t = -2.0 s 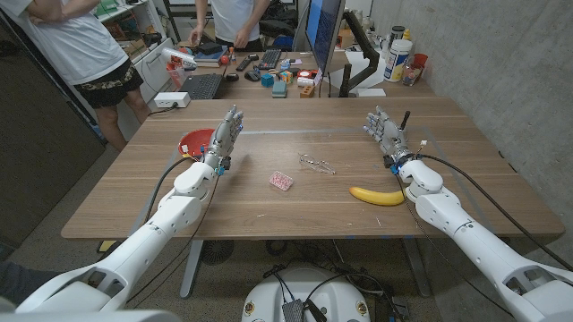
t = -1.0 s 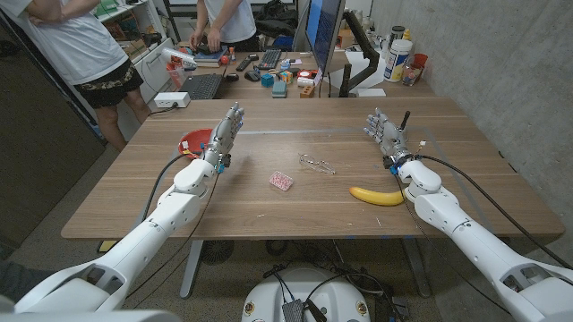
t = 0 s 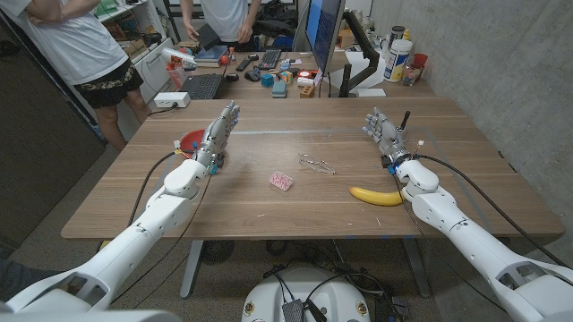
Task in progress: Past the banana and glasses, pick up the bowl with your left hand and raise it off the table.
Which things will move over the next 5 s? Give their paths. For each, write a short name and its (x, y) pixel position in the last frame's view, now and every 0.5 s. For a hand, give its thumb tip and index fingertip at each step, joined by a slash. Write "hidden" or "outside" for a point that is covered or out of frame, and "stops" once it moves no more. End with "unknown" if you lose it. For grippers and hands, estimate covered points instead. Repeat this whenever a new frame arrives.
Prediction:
left robot hand: (238, 109)/(234, 102) (233, 109)/(228, 103) (229, 108)/(225, 103) (226, 108)/(221, 103) (224, 109)/(220, 104) (222, 110)/(219, 106) (218, 111)/(216, 106) (214, 112)/(212, 107) (210, 113)/(209, 108) (206, 113)/(206, 108) (205, 114)/(203, 108)

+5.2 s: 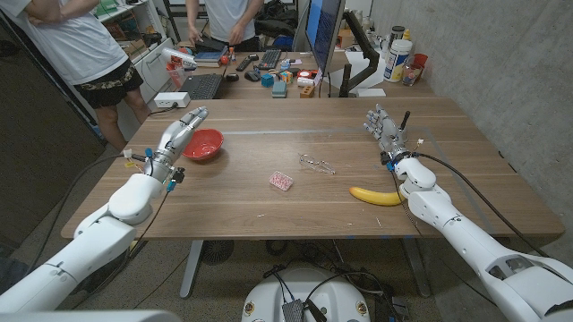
left robot hand: (205, 114)/(202, 107) (202, 114)/(197, 107) (199, 115)/(193, 107) (197, 116)/(190, 109) (193, 119)/(186, 110) (188, 122)/(180, 112) (184, 125)/(175, 113) (181, 127)/(169, 115) (179, 128)/(167, 114) (181, 130)/(167, 114) (185, 133)/(169, 114)

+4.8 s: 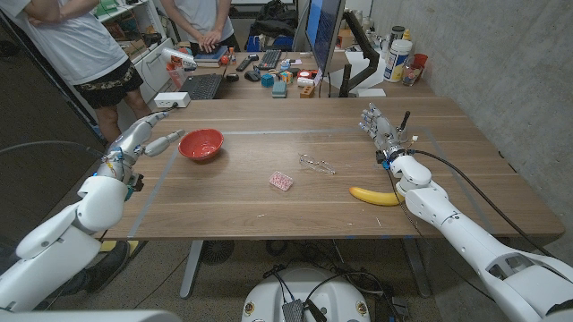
left robot hand: (184, 131)/(168, 114) (186, 134)/(171, 114) (189, 137)/(173, 114) (188, 139)/(173, 115) (188, 139)/(174, 115) (191, 142)/(177, 118) (194, 146)/(180, 123) (197, 150)/(184, 128) (201, 153)/(188, 131) (204, 155)/(191, 134) (206, 157)/(194, 137)

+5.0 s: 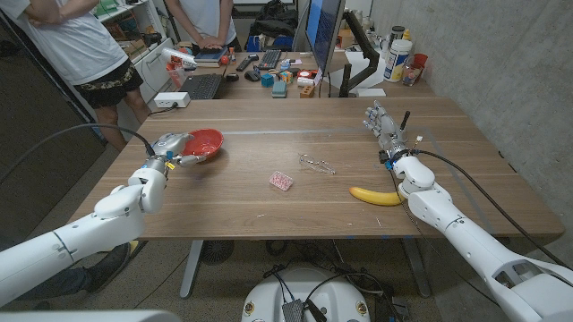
left robot hand: (206, 157)/(194, 137) (206, 159)/(194, 138) (209, 160)/(198, 140) (211, 160)/(201, 140) (213, 162)/(202, 142) (214, 163)/(204, 143) (215, 164)/(205, 145) (216, 165)/(206, 146) (219, 162)/(210, 146) (216, 161)/(210, 147) (210, 161)/(208, 150)

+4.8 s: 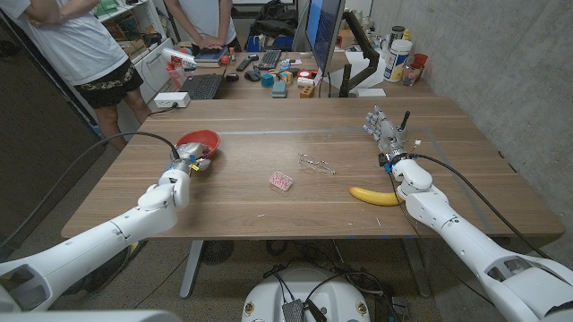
red bowl: (197, 146) (196, 147) (194, 148) (193, 149) (192, 148) (190, 147) (190, 143) (192, 135) (194, 128) (195, 124) (197, 120)
left robot hand: (210, 161)/(209, 149) (209, 162)/(207, 150) (207, 163)/(205, 151) (206, 163)/(204, 152) (204, 161)/(203, 148) (201, 158)/(199, 144) (202, 154)/(199, 140) (202, 148)/(199, 132) (203, 141)/(200, 125) (204, 136)/(201, 120) (206, 132)/(201, 116)

